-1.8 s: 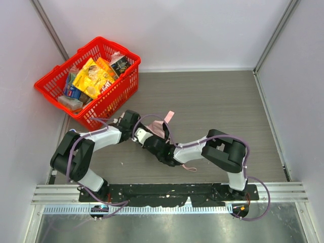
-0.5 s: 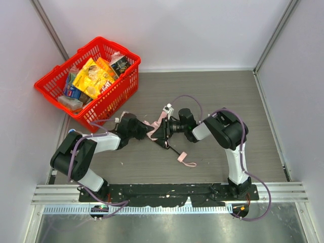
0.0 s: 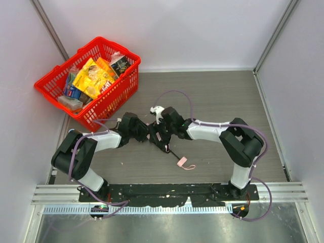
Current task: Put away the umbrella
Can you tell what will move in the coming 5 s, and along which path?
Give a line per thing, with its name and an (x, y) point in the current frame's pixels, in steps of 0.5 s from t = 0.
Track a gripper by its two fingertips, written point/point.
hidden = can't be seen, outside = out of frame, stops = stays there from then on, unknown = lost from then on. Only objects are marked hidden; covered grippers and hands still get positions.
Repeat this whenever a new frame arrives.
robot's left gripper: (152, 136)/(155, 132) (151, 138)/(154, 134) (150, 138)/(153, 134) (146, 138)/(154, 127) (146, 137)/(155, 126) (150, 136)/(154, 131) (154, 135)/(157, 132) (155, 138)/(158, 134) (153, 138)/(156, 134) (153, 139)/(156, 135) (148, 142)/(156, 131)

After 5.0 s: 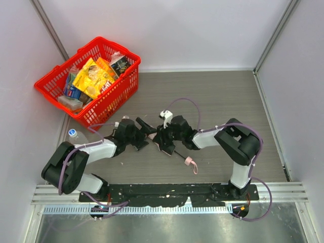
pink and black folding umbrella: (166, 145) (166, 146) (165, 148) (166, 151) (165, 153) (165, 154) (166, 152) stops
robot's left gripper: (148, 142)/(156, 130) (151, 141)/(159, 129) (153, 143)/(160, 133) (157, 142)/(159, 139) (155, 143)/(158, 139) (154, 144)/(158, 140) (154, 144)/(157, 139) (153, 144)/(159, 135) (153, 145)/(160, 134) (158, 142)/(160, 139) (156, 139)/(158, 137)
robot's right gripper: (154, 140)/(159, 137) (153, 143)/(157, 141) (151, 142)/(155, 140) (153, 146)/(157, 144) (156, 140)/(164, 135) (149, 149)/(158, 139) (153, 148)/(160, 140) (155, 146)/(159, 141) (155, 146)/(159, 141) (158, 148)/(163, 142) (166, 136)/(178, 135)

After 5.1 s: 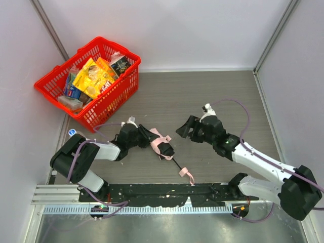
pink and black folding umbrella: (166, 150) (168, 142) (172, 127) (176, 119) (177, 117) (177, 118) (177, 117) (176, 125) (174, 134) (174, 138) (173, 145)
robot's left gripper: (156, 139)/(159, 136) (161, 133)/(163, 131) (166, 117)/(167, 115) (171, 103)/(171, 101) (172, 103)/(172, 101) (173, 103)/(173, 101) (173, 103)/(173, 100) (170, 111)/(171, 108) (166, 121)/(168, 119) (166, 123)/(168, 120) (165, 133)/(168, 130)
robot's right gripper: (176, 132)/(187, 135) (177, 139)/(183, 148) (184, 130)/(188, 141) (175, 128)/(174, 141) (166, 124)/(163, 135) (164, 127)/(161, 136) (164, 131)/(164, 133) (172, 127)/(172, 127) (181, 111)/(181, 111) (178, 115)/(178, 115) (170, 131)/(170, 131)

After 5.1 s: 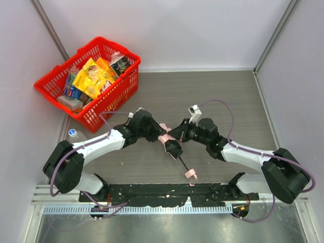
pink and black folding umbrella: (173, 147) (173, 153) (174, 154) (174, 156) (173, 156) (174, 156) (174, 149) (169, 134) (162, 118) (164, 130) (166, 138)
robot's left gripper: (163, 135)/(166, 132) (162, 142)/(165, 139) (166, 141)/(169, 138) (165, 145)/(167, 142) (165, 145)/(167, 142) (164, 144)/(167, 141) (167, 141)/(169, 138) (163, 119)/(165, 118) (162, 108)/(165, 110) (166, 131)/(168, 134) (170, 122)/(171, 126)
robot's right gripper: (168, 133)/(168, 133) (165, 141)/(165, 141) (170, 140)/(170, 140) (166, 145)/(166, 145) (164, 145)/(164, 145) (162, 145)/(163, 145) (148, 169)/(149, 167) (175, 135)/(183, 133) (181, 137)/(191, 134) (181, 138)/(191, 135) (177, 145)/(186, 141)

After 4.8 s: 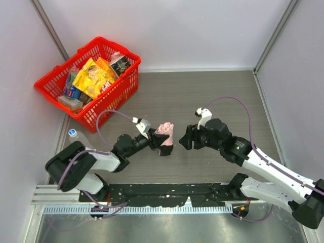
pink and black folding umbrella: (165, 139) (167, 135) (171, 132) (178, 130) (186, 124) (203, 99) (195, 109) (199, 118) (201, 122) (191, 117) (176, 110)
robot's left gripper: (166, 131)/(168, 134) (169, 123)/(169, 127) (172, 126)/(171, 129) (170, 120)/(168, 126) (127, 95)/(141, 99) (126, 107)/(142, 111) (128, 111)/(144, 117) (135, 113)/(149, 118) (144, 118)/(156, 122) (148, 120)/(159, 124) (146, 121)/(158, 126)
robot's right gripper: (180, 141)/(190, 138) (176, 145)/(182, 136) (169, 136)/(173, 130) (165, 131)/(167, 129) (189, 118)/(195, 117) (210, 104)/(214, 102) (197, 114)/(204, 110) (185, 112)/(197, 109) (196, 126)/(208, 124) (200, 128)/(208, 125) (186, 114)/(191, 110)

